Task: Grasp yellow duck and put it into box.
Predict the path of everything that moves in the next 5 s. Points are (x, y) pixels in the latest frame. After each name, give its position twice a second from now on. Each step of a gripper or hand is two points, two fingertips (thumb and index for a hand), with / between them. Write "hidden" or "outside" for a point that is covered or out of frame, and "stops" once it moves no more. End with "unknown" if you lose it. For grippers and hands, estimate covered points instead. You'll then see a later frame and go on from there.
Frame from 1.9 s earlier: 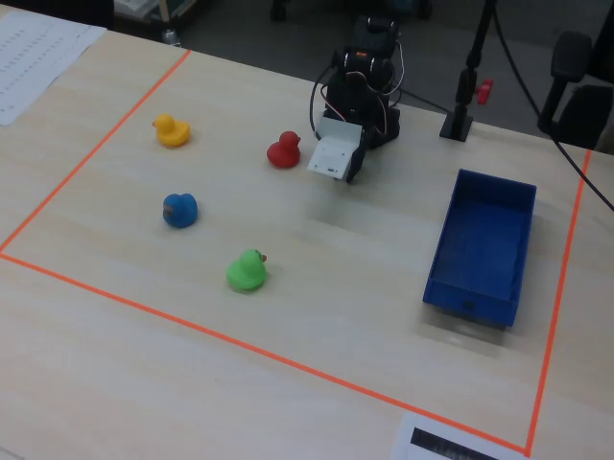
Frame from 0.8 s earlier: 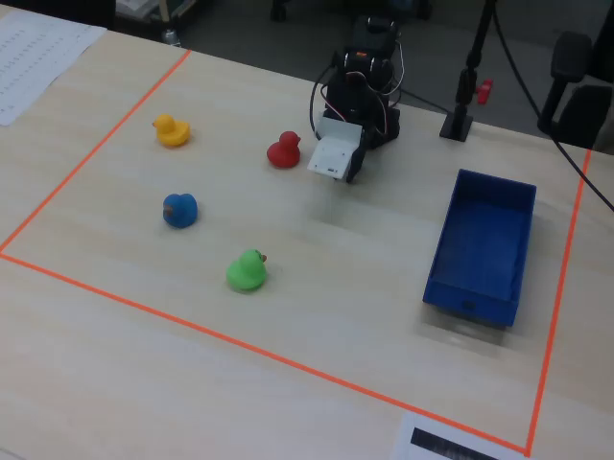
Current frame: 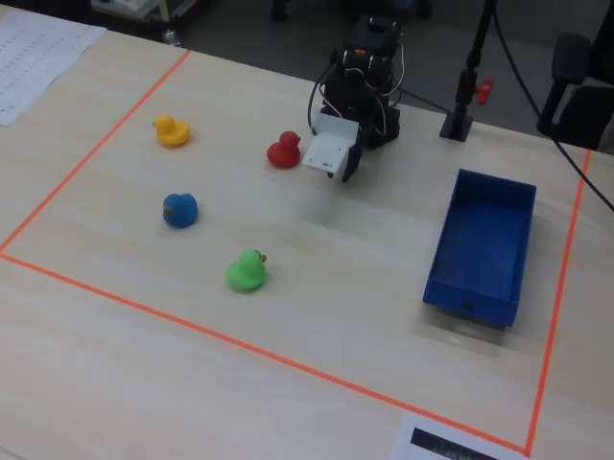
yellow rubber duck: (172, 131) (172, 131) (172, 131) (172, 131) (172, 131) (172, 131) (172, 129) (173, 122) (173, 112) (173, 103) (269, 117)
human hand: outside outside outside outside (598, 146)/(610, 155) (595, 163)/(609, 173) (596, 168)/(609, 177) (595, 168)/(608, 176) outside outside outside
gripper: (333, 181)/(339, 183) (308, 152)/(320, 155) (206, 128)/(220, 141) (157, 95)/(162, 126) (150, 98)/(150, 132) (153, 110)/(153, 144) (164, 118)/(164, 150) (161, 119)/(161, 122) (158, 117)/(158, 120) (159, 102)/(159, 105) (253, 129)/(256, 131)

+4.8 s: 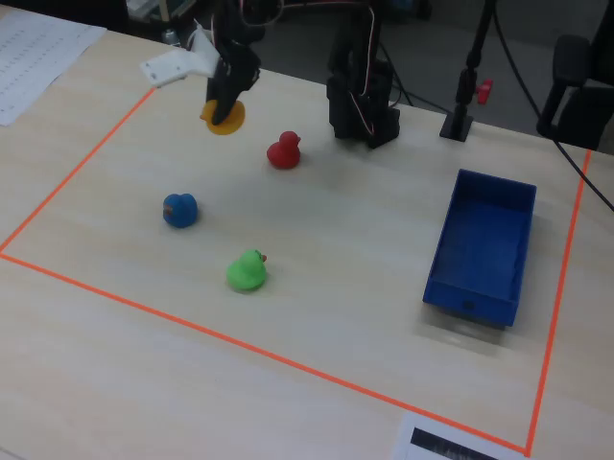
yellow rubber duck: (224, 116) (337, 118) (413, 116) (456, 137) (483, 174) (493, 218) (490, 236) stops
gripper: (207, 119)/(208, 122) (322, 126)/(326, 128) (406, 128)/(411, 127) (462, 144)/(468, 143) (483, 187)/(489, 187) (494, 233)/(500, 233) (486, 240)/(518, 241) (481, 236)/(492, 236) (408, 175)/(408, 175) (325, 155)/(325, 155) (335, 171)/(335, 171)

